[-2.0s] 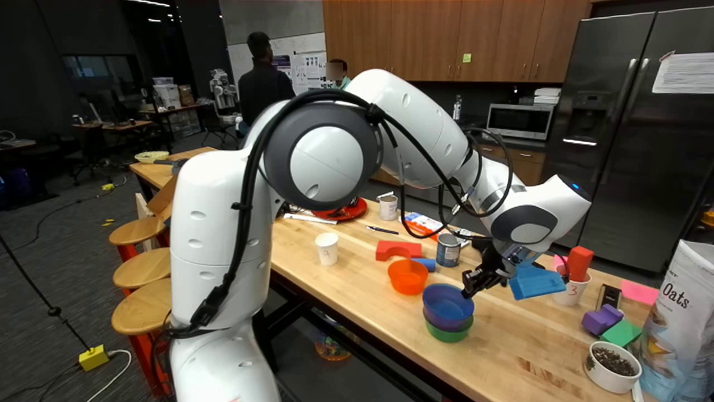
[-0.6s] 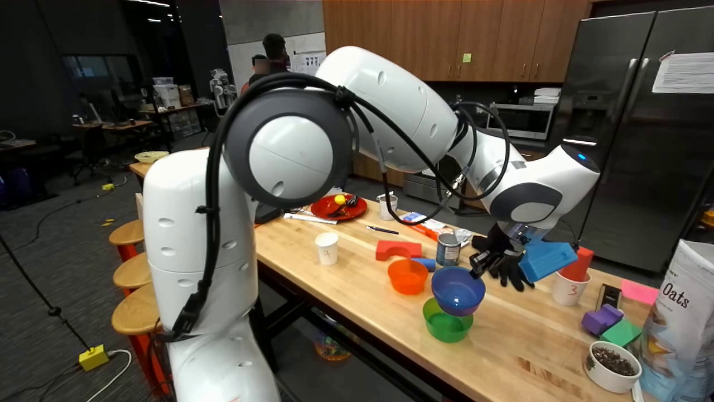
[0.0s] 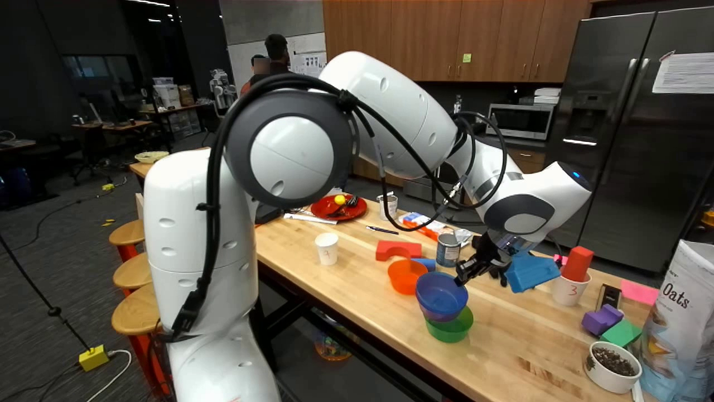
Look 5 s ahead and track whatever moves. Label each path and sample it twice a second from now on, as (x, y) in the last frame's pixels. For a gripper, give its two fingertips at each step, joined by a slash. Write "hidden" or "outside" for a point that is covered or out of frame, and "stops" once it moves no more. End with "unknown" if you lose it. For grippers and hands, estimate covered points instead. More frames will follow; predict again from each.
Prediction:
blue bowl: (442, 294) (444, 296) (446, 301) (448, 307) (448, 311) (448, 313) (448, 313) (448, 313) (448, 313) (448, 311) (446, 305)
purple bowl: (442, 301) (444, 305) (446, 309) (448, 313) (448, 315) (448, 316) (448, 316) (448, 316) (448, 316) (448, 314) (446, 309)
gripper: (458, 284)/(457, 284) (462, 289)/(460, 290) (467, 294)/(466, 294) (469, 296)/(466, 296) (478, 296)/(460, 295) (486, 295)/(456, 293) (486, 300)/(456, 297) (476, 301)/(457, 299) (477, 300)/(452, 296) (470, 302)/(452, 299) (464, 303)/(459, 302)

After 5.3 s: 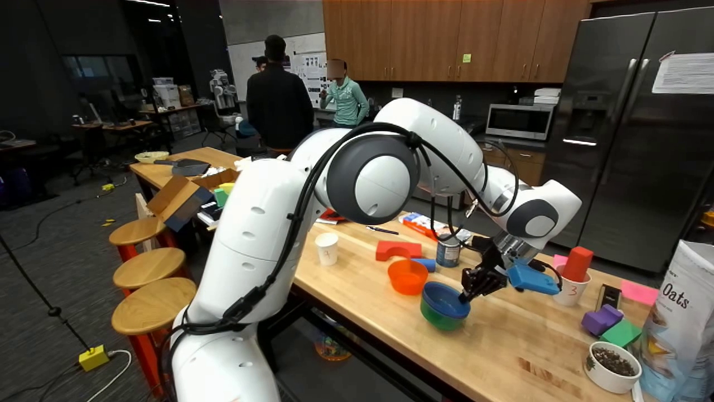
blue bowl: (445, 303) (456, 292) (466, 281) (473, 274) (478, 273) (491, 269) (498, 260) (493, 257) (488, 253) (491, 253) (500, 257)
purple bowl: (445, 306) (456, 295) (466, 284) (473, 277) (478, 275) (490, 271) (498, 262) (493, 258) (488, 254) (491, 255) (500, 258)
green bowl: (444, 309) (454, 298) (465, 288) (472, 280) (476, 278) (489, 273) (497, 265) (493, 260) (488, 255) (491, 256) (500, 259)
gripper: (463, 302)/(461, 302) (471, 300)/(470, 300) (488, 278)/(487, 279) (478, 262)/(477, 263) (477, 259)/(476, 260) (489, 252)/(489, 254) (489, 235)/(490, 237) (460, 210)/(461, 211) (465, 222)/(466, 223) (498, 236)/(498, 238) (502, 236)/(502, 238)

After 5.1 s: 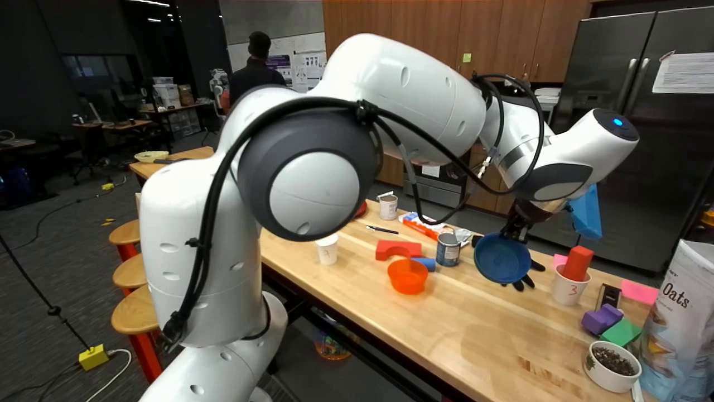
blue bowl: (502, 258) (495, 267) (488, 278) (486, 284) (494, 275) (499, 254) (492, 234) (469, 223) (440, 215) (412, 220) (409, 237)
purple bowl: (502, 259) (495, 267) (488, 278) (486, 284) (494, 275) (499, 255) (492, 236) (469, 225) (440, 218) (412, 222) (409, 239)
green bowl: (502, 260) (495, 269) (488, 279) (486, 285) (494, 276) (499, 256) (492, 238) (469, 227) (440, 219) (411, 223) (407, 241)
gripper: (503, 236)/(503, 239) (499, 242)/(499, 244) (490, 261)/(490, 263) (492, 263)/(491, 265) (499, 255)/(498, 257) (500, 234)/(500, 236) (485, 212)/(486, 214) (462, 208)/(463, 209) (429, 201)/(431, 203) (403, 205)/(404, 207) (403, 221)/(404, 222)

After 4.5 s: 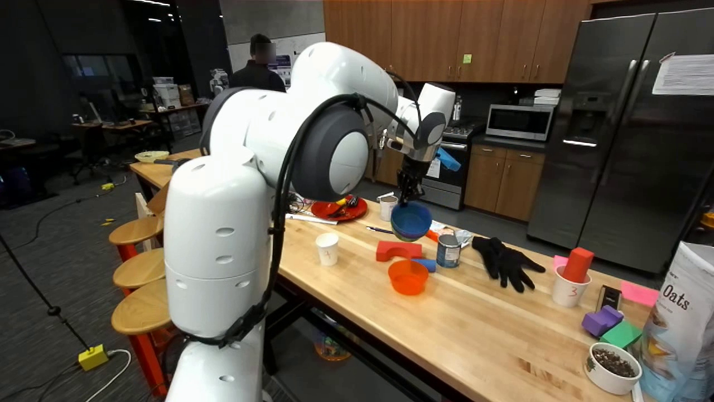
blue bowl: (411, 220) (408, 238) (406, 251) (404, 264) (402, 275) stops
purple bowl: (411, 222) (408, 240) (406, 253) (404, 267) (402, 278) stops
green bowl: (409, 223) (407, 242) (405, 256) (403, 269) (402, 280) stops
gripper: (401, 206)/(402, 207) (403, 223)/(404, 224) (399, 244)/(399, 245) (400, 254)/(400, 255) (404, 257)/(404, 262) (407, 250)/(405, 263) (408, 250)/(404, 264) (408, 253)/(404, 268) (407, 261)/(403, 275) (407, 266)/(403, 278) (405, 272)/(404, 276)

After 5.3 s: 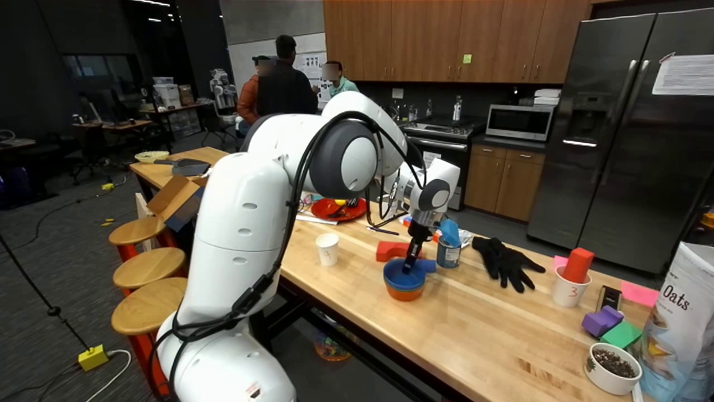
blue bowl: (405, 276) (409, 274) (418, 289) (427, 305) (436, 311) (445, 304) (443, 292) (426, 277) (417, 273) stops
purple bowl: (405, 278) (409, 276) (418, 291) (427, 308) (436, 313) (445, 306) (443, 294) (426, 279) (417, 275) stops
green bowl: (405, 279) (409, 278) (418, 294) (428, 310) (437, 315) (446, 308) (444, 296) (426, 282) (417, 277) stops
orange bowl: (405, 283) (409, 281) (418, 297) (428, 313) (438, 320) (447, 312) (445, 299) (426, 284) (417, 281) stops
gripper: (406, 271)/(405, 273) (410, 267)/(410, 269) (421, 278)/(420, 279) (435, 298)/(433, 300) (450, 305)/(448, 306) (466, 296)/(463, 298) (466, 289)/(462, 290) (441, 275)/(437, 276) (445, 274)/(427, 276) (448, 273)/(423, 278) (460, 262)/(434, 275)

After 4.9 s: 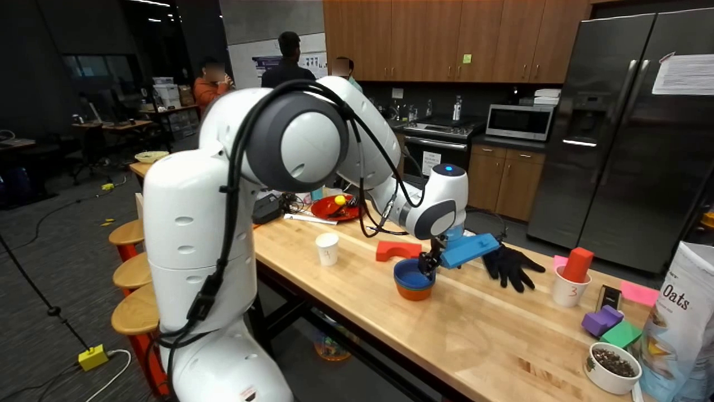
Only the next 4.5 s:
gripper: (457, 268)/(431, 279) (463, 243)/(438, 262) (436, 226)/(419, 252) (397, 232)/(392, 259) (376, 225)/(378, 251) (364, 223)/(363, 252) (363, 208)/(366, 234) (340, 161)/(353, 178) (307, 160)/(326, 170) (266, 157)/(288, 159)

